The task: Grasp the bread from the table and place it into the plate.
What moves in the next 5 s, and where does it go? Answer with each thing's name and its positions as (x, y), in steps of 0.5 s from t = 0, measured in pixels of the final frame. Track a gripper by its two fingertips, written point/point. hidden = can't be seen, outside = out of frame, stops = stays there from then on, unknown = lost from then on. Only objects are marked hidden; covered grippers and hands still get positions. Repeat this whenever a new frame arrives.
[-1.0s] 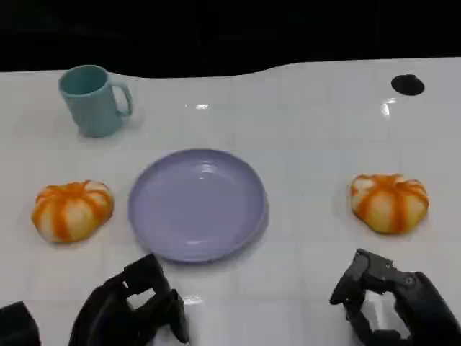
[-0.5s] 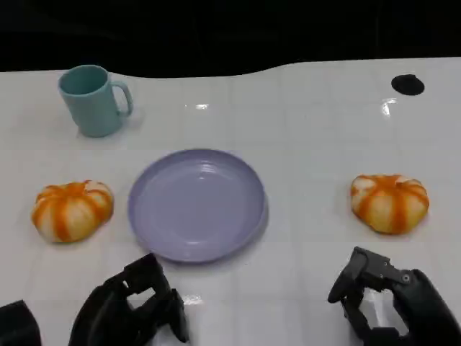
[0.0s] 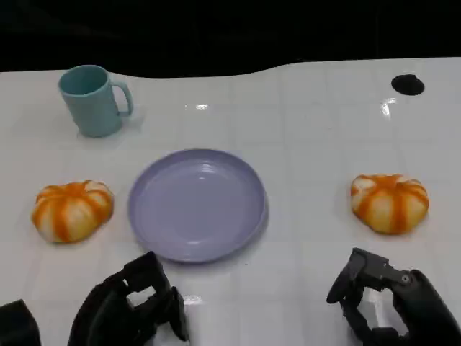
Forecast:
orange striped bread: (390, 203) (390, 203) (390, 203) (390, 203) (390, 203) (390, 203) (390, 202) (390, 201) (390, 199) (367, 186) (338, 171)
right gripper: (341, 301)/(328, 302) (346, 283)/(327, 260) (367, 260)/(347, 213) (393, 236)/(372, 165) (392, 233)/(370, 164) (390, 231)/(367, 163) (385, 229)/(365, 168) (380, 226)/(363, 173) (375, 224)/(361, 179) (349, 213)/(338, 177) (318, 199)/(311, 174)

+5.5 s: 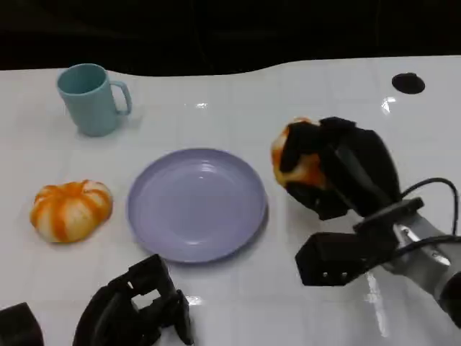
orange striped bread: (308, 155) (236, 167) (218, 189) (200, 155) (201, 167) (194, 183) stops
right gripper: (287, 186)/(284, 170) (219, 197)/(216, 182) (205, 216)/(189, 195) (197, 218)/(174, 154) (202, 222)/(179, 152) (208, 219)/(188, 154) (238, 226)/(220, 188) (289, 258)/(274, 249) (335, 298)/(318, 303) (347, 307)/(331, 312) (353, 305)/(336, 311)

